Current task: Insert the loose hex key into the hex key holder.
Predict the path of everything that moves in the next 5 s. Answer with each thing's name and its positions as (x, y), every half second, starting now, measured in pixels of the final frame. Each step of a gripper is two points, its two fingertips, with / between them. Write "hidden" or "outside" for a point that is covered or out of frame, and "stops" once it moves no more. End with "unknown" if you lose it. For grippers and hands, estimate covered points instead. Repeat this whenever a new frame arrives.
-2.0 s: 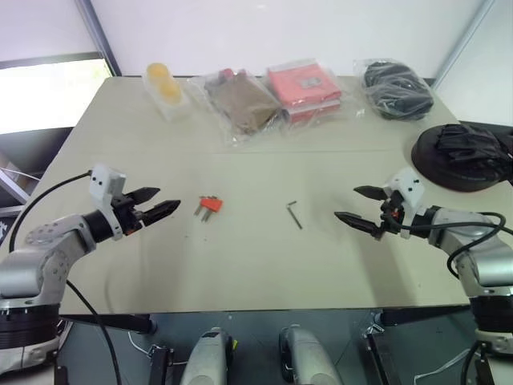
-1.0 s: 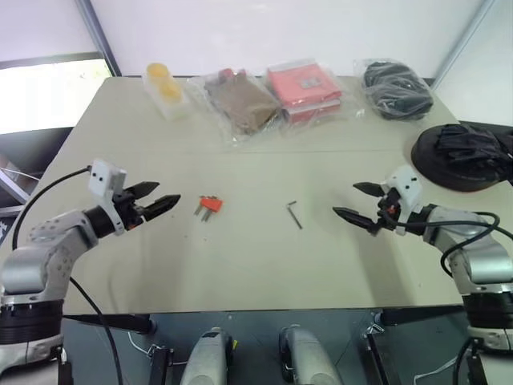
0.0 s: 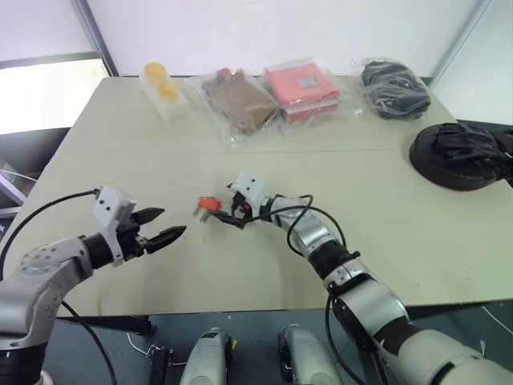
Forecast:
orange hex key holder: (208, 206) (201, 209) (196, 211) (216, 161) (242, 168) (241, 166) (240, 167) (220, 173) (230, 171) (230, 172) (228, 168)
left gripper: (165, 210)/(187, 226) (165, 209)/(188, 225) (163, 209)/(186, 224) (188, 184)/(201, 197) (240, 160)/(254, 173) (248, 161)/(252, 165) (247, 163)/(251, 167) (228, 168)/(233, 176) (236, 165)/(242, 173) (235, 166)/(243, 173) (234, 162)/(241, 169)
right gripper: (227, 186)/(209, 212) (220, 192)/(205, 218) (204, 205)/(200, 215) (227, 166)/(222, 149) (252, 172)/(245, 156) (249, 170)/(243, 155) (249, 175)/(243, 155) (297, 164)/(285, 193) (295, 203)/(280, 223) (283, 200)/(275, 213) (280, 193)/(278, 198)

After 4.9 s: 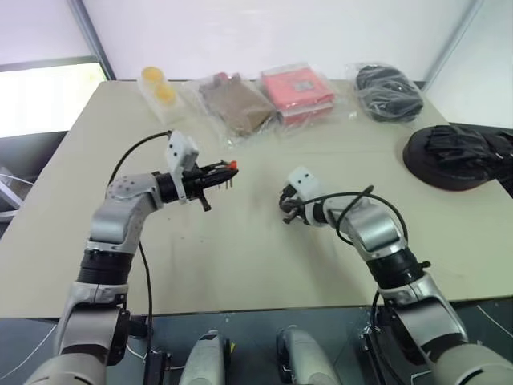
orange hex key holder: (226, 169) (237, 161) (249, 153) (255, 149) (255, 148) (255, 148) (255, 147) (256, 147) (256, 149) (258, 156) (260, 151)
metal L-shaped hex key: (287, 213) (276, 172) (266, 130) (261, 115) (263, 118) stops
left gripper: (232, 164)/(239, 171) (243, 155)/(251, 162) (255, 146)/(262, 153) (261, 143)/(268, 150) (261, 142)/(268, 149) (261, 142)/(268, 149) (261, 141)/(269, 148) (262, 140)/(269, 148) (261, 142)/(268, 150) (265, 150)/(272, 158) (265, 144)/(273, 152)
right gripper: (281, 202)/(280, 207) (273, 157)/(271, 160) (265, 113)/(262, 113) (261, 97)/(257, 96) (262, 99)/(259, 99) (264, 100)/(261, 99) (264, 100)/(261, 100) (262, 102)/(259, 101) (264, 107)/(260, 107) (263, 103)/(260, 103) (262, 103)/(259, 103)

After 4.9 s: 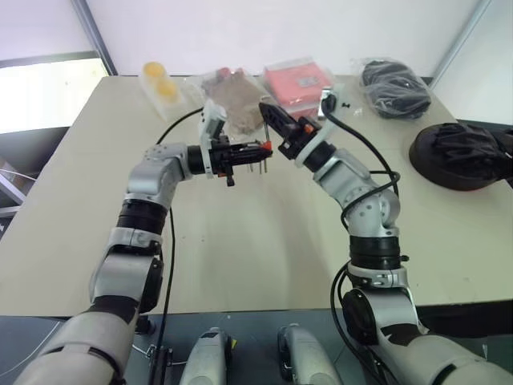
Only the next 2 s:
metal L-shaped hex key: (266, 119) (265, 119) (264, 120) (263, 129) (264, 144)
right gripper: (262, 103)/(259, 103) (262, 103)/(259, 103) (264, 103)/(260, 104) (262, 110)/(259, 112) (265, 119)/(252, 123)

